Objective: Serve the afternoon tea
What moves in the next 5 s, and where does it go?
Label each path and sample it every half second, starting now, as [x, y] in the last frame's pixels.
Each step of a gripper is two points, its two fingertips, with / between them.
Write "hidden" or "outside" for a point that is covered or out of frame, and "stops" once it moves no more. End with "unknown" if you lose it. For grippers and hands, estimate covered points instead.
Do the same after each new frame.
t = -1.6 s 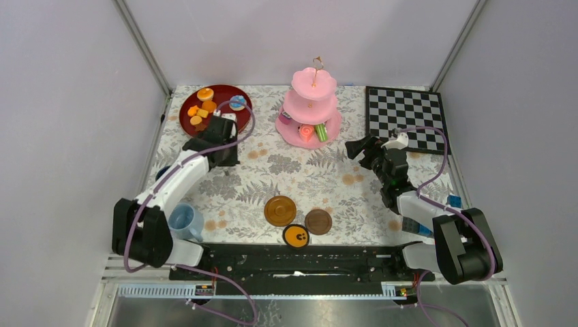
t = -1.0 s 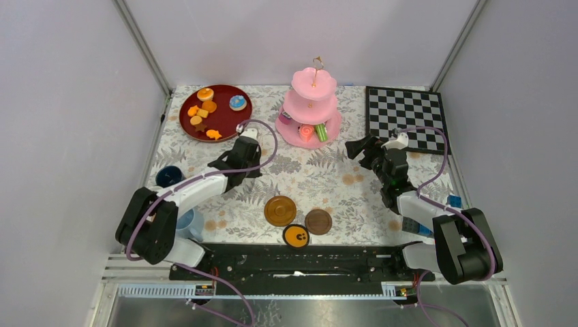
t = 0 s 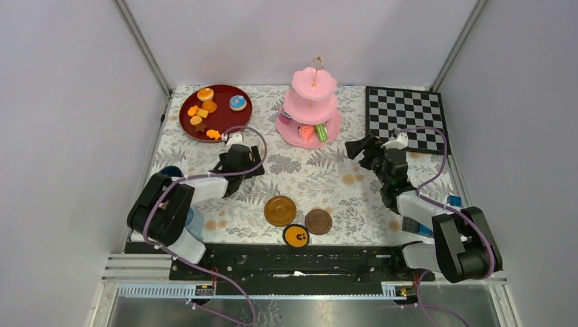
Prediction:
white-tipped metal tongs: hidden hidden hidden hidden hidden hidden [217, 114] [215, 115] [220, 117] [224, 120] [235, 126]
robot's left gripper: [240, 170]/[261, 166] [245, 168]/[262, 164] [246, 171]/[259, 168] [244, 174]/[254, 172] [235, 153]/[244, 151] [228, 126]/[237, 125] [212, 118]/[217, 113] [217, 120]/[221, 113] [219, 124]/[222, 116] [223, 125]/[227, 117] [225, 123]/[234, 116]

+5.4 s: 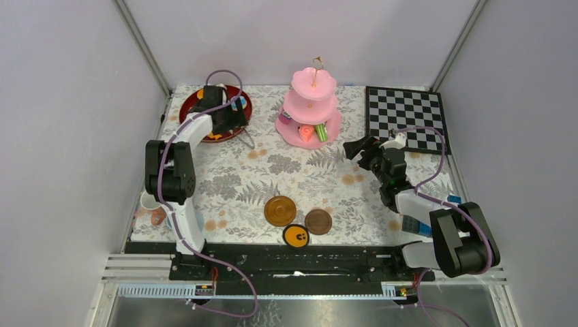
white-tipped metal tongs: [239, 128] [237, 128] [237, 128] [237, 128] [237, 129] [241, 142] [247, 159] [253, 176] [261, 183] stops
robot's left gripper: [227, 130]/[247, 124] [228, 138]/[240, 130] [241, 143]/[248, 133] [245, 143]/[247, 140] [244, 144]/[247, 139] [243, 140]/[243, 140] [237, 135]/[237, 135] [252, 174]/[252, 174] [251, 184]/[251, 184] stops
robot's right gripper: [345, 143]/[361, 151] [344, 143]/[361, 151] [344, 143]/[361, 151] [344, 143]/[361, 151] [344, 143]/[361, 151] [343, 141]/[360, 149] [317, 143]/[336, 146] [269, 163]/[287, 168] [258, 176]/[272, 182] [261, 181]/[269, 184] [267, 181]/[267, 181]

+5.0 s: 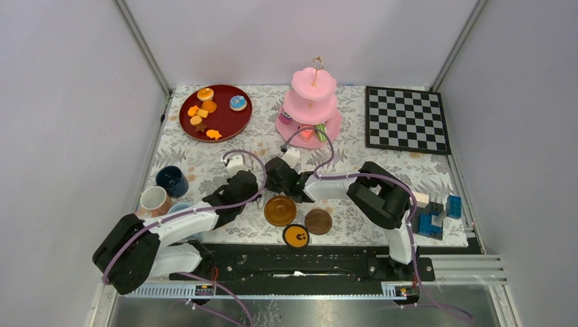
white-tipped metal tongs: [263, 185] [270, 178] [266, 167] [261, 165] [257, 166] [255, 170] [266, 166] hidden hidden hidden hidden
robot's left gripper: [255, 186]/[255, 186] [244, 176]/[259, 169] [258, 184]/[269, 180] [265, 175]/[269, 174] [261, 176]/[261, 176] [256, 179]/[256, 179] [244, 178]/[260, 173] [232, 183]/[249, 173] [240, 187]/[259, 179] [256, 172]/[279, 172] [257, 169]/[278, 169]
robot's right gripper: [266, 181]/[266, 181] [274, 180]/[274, 180] [268, 174]/[268, 174] [263, 172]/[263, 172] [264, 173]/[264, 173] [262, 178]/[262, 178] [272, 168]/[272, 168] [275, 165]/[276, 165] [272, 162]/[293, 166] [329, 144]/[350, 151] [333, 145]/[353, 150]

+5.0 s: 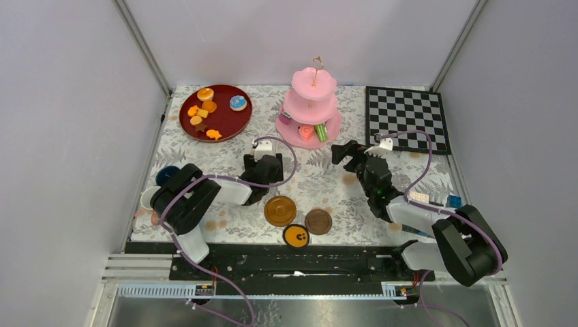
white-tipped metal tongs: hidden hidden [234, 119] [227, 111] [219, 115] [222, 116] [227, 121] [227, 117] [227, 110] stops
robot's left gripper: [257, 169]/[277, 168] [260, 168]/[269, 167] [249, 147]/[258, 145] [224, 115]/[230, 111] [217, 122]/[220, 114] [220, 125]/[221, 117] [227, 130]/[228, 121] [227, 126]/[227, 117] [227, 118]/[227, 109] [232, 119]/[232, 110] [233, 117]/[234, 111]

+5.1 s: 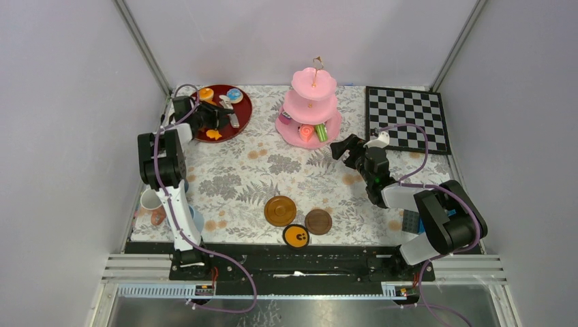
white-tipped metal tongs: [229, 110] [232, 116] [235, 121] [231, 125] [227, 129] [226, 127] [226, 124] [229, 120] [232, 116] stops
robot's left gripper: [233, 117]/[234, 111] [228, 128]/[231, 124] [227, 128]/[236, 126] [219, 131]/[231, 129] [219, 133]/[237, 132] [223, 133]/[234, 133] [224, 133]/[232, 133] [221, 117]/[231, 116] [225, 120]/[235, 119] stops

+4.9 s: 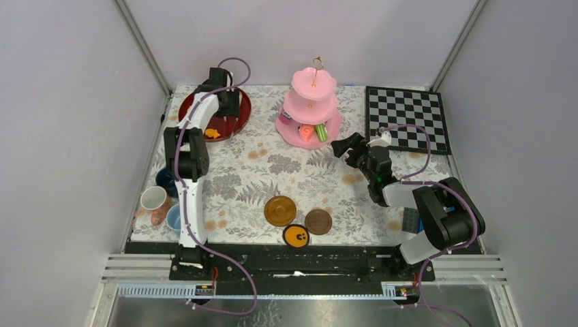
white-tipped metal tongs: [234, 116] [232, 116] [233, 125] [235, 134] [236, 141] [234, 142] [232, 141] [232, 140] [233, 140] [233, 138] [231, 136]
dark red round tray: [215, 113] [215, 113] [216, 120] [217, 130] [217, 136] stops
blue frosted donut: [233, 96] [233, 95] [234, 102] [235, 112] [236, 118] [234, 118] [231, 117] [231, 117] [231, 117] [232, 114] [233, 109]
orange fish-shaped pastry: [211, 134] [211, 134] hidden hidden [210, 160] stops
robot's left gripper: [224, 116]/[236, 116] [220, 130]/[238, 127] [220, 145]/[238, 139] [223, 164]/[243, 157] [226, 160]/[239, 155] [230, 155]/[238, 153] [225, 150]/[235, 146] [225, 151]/[239, 145] [230, 151]/[238, 148] [233, 151]/[239, 148] [231, 144]/[237, 142]

